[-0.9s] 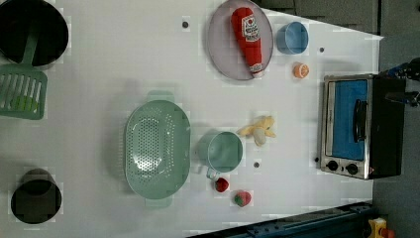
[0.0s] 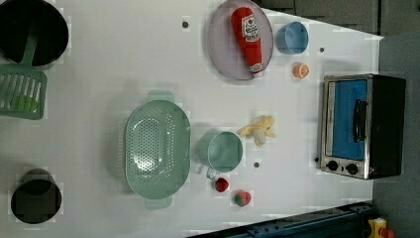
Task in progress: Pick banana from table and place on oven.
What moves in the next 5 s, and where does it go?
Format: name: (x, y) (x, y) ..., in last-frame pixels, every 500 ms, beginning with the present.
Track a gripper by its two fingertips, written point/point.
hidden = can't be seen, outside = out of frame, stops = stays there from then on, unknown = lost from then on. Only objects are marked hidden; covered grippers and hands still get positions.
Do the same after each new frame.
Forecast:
peeled toy banana: (259, 130) (259, 130) (259, 130) (259, 131) (259, 133) (262, 134) (275, 129) (318, 126) (370, 123) (411, 121) (408, 125)
black robot gripper: outside outside (289, 112)/(304, 133) (272, 118)/(288, 138) (254, 125)/(268, 142) (261, 127)/(271, 136) (274, 122)/(284, 130) (318, 117)/(326, 125) (372, 114)/(378, 121) (414, 111)/(418, 120) (409, 114)/(418, 127)

